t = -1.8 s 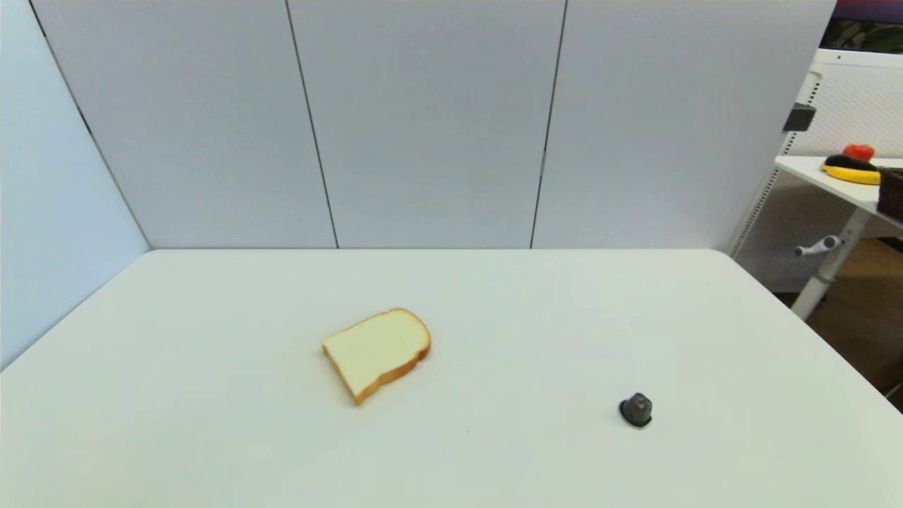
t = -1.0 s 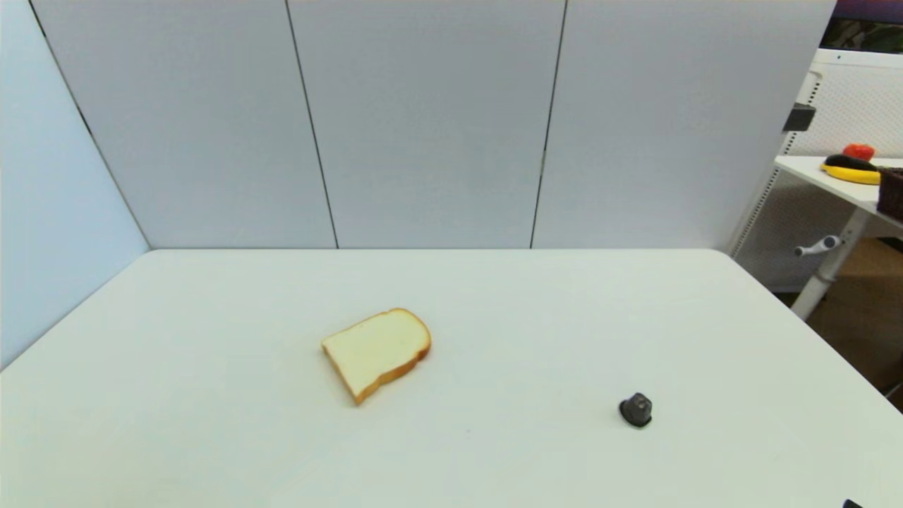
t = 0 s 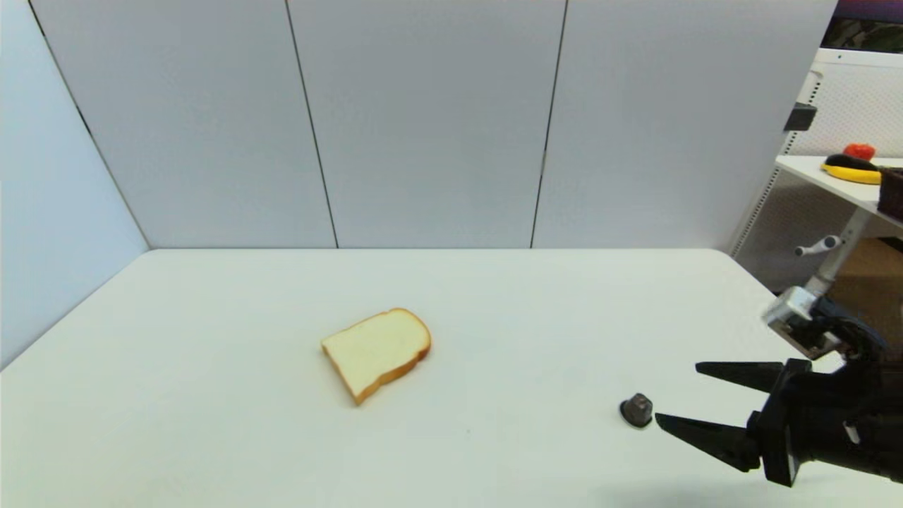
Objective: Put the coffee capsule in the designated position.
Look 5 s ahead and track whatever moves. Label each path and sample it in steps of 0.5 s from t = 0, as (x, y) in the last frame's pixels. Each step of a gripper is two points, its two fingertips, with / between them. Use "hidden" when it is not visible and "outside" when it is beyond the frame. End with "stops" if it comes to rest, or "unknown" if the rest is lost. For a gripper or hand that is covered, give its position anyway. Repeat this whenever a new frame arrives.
robot's right gripper: (657, 419)/(694, 371) (622, 395)/(654, 345) (631, 415)/(660, 368) (633, 428)/(660, 378) (623, 427)/(651, 378) (618, 423)/(647, 374) (632, 426)/(663, 377) (633, 411)/(674, 371) (630, 404)/(674, 368) (639, 435)/(684, 395) (628, 423)/(672, 385)

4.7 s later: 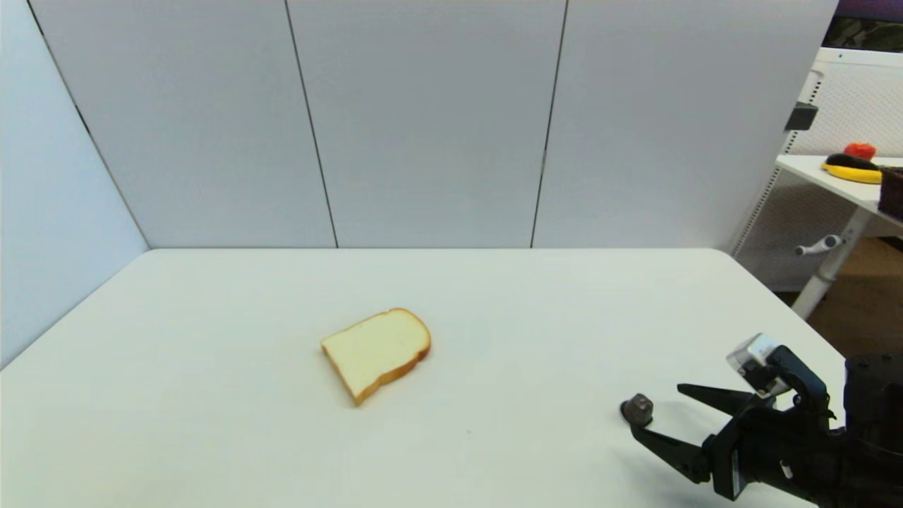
robot's right gripper: (634, 432)/(678, 393) (624, 419)/(668, 384) (614, 436)/(657, 398) (604, 430)/(647, 392) (603, 420)/(646, 384) (615, 420)/(660, 381) (631, 430)/(678, 386) (631, 424)/(678, 380) (627, 428)/(674, 386) (625, 430)/(671, 388) (618, 421)/(664, 382)

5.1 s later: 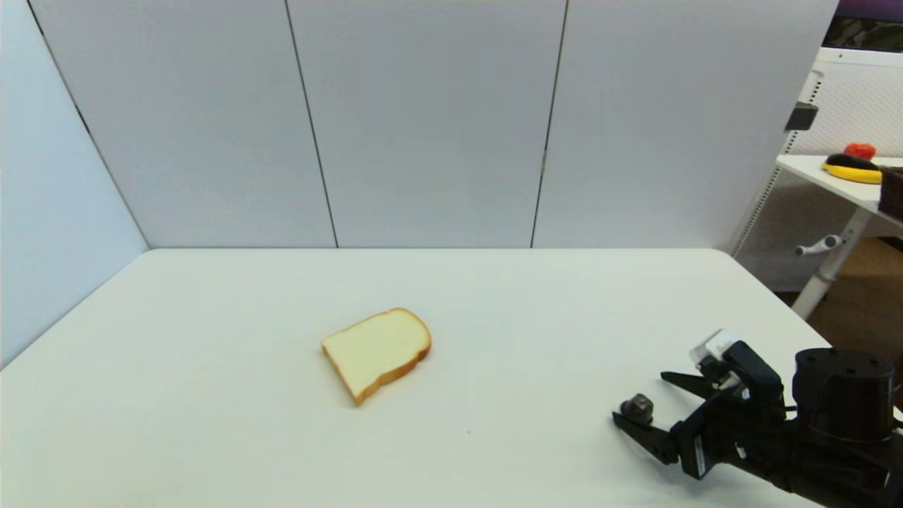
dark coffee capsule: (636, 411) (636, 411) (632, 386) (627, 360) (614, 336) (549, 325) (484, 315) (430, 307) stops
robot's right gripper: (617, 419)/(662, 380) (613, 415)/(658, 377) (629, 403)/(647, 389) (636, 397)/(644, 391) (595, 320)/(603, 315) (500, 284)/(507, 280) (439, 290)/(445, 285) (418, 307)/(424, 302) (412, 308)/(432, 292) (418, 291)/(451, 267) (529, 234)/(572, 214)

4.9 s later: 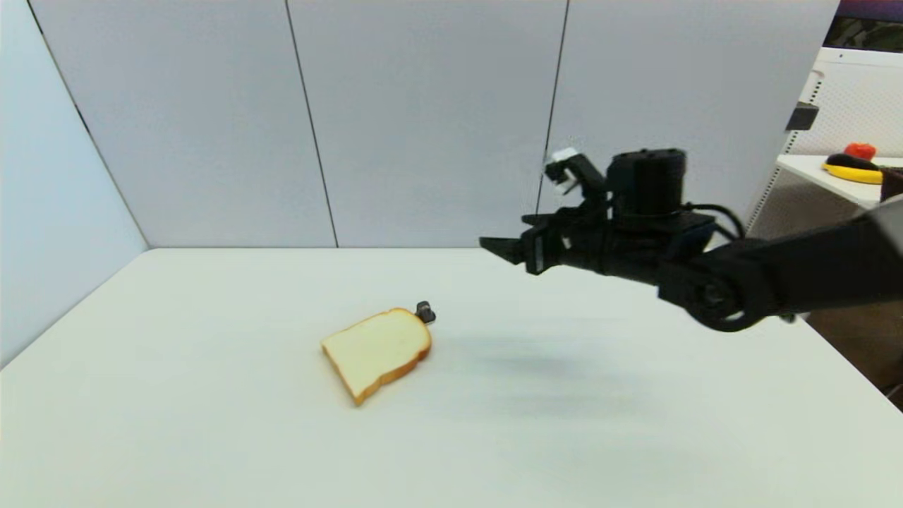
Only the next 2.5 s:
robot's right gripper: (483, 243)/(523, 222) (700, 253)/(760, 236) (879, 393)/outside (900, 483)/outside (891, 503)/outside outside

